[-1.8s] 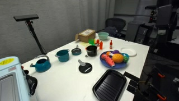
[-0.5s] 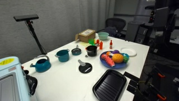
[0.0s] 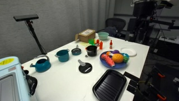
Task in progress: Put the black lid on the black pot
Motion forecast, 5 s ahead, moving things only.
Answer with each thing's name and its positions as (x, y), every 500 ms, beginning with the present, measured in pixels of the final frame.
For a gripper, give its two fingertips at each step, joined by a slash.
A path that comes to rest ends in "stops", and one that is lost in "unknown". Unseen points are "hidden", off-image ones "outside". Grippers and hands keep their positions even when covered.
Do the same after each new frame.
black lid with grey handle: (85, 67) (85, 67) (85, 67) (85, 67) (85, 67) (85, 67) (85, 67) (85, 67) (85, 67) (85, 67) (86, 60)
gripper: (140, 40)/(131, 42) (115, 39)/(107, 42) (108, 40)/(101, 43) (109, 40)/(101, 43) (105, 42)/(98, 44) (97, 48)/(90, 51) (86, 54)/(79, 58) (84, 57)/(77, 61) (84, 58)/(77, 62) (82, 60)/(78, 63) (82, 58)/(80, 59)

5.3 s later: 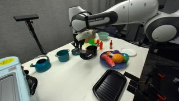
black lid with grey handle: (86, 54) (90, 43) (90, 44) (91, 46) (91, 47) (91, 48) (91, 47) (91, 46) (92, 47) stops
gripper: (81, 50)/(79, 51) (87, 37)/(85, 38) (93, 36)/(91, 36) (93, 41)/(91, 41) (93, 44)/(91, 44) (94, 44)/(92, 44) (93, 43)/(91, 43) (95, 42)/(93, 42) (95, 43)/(93, 43) stops

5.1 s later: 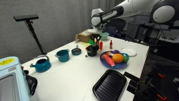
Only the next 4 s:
gripper: (97, 44)/(95, 43) (97, 43)/(95, 43) (95, 43)/(93, 42) (95, 43)/(93, 43) (95, 43)/(93, 43) (96, 43)/(94, 43) (98, 43)/(93, 42) (98, 38)/(90, 37) (96, 32)/(87, 32)

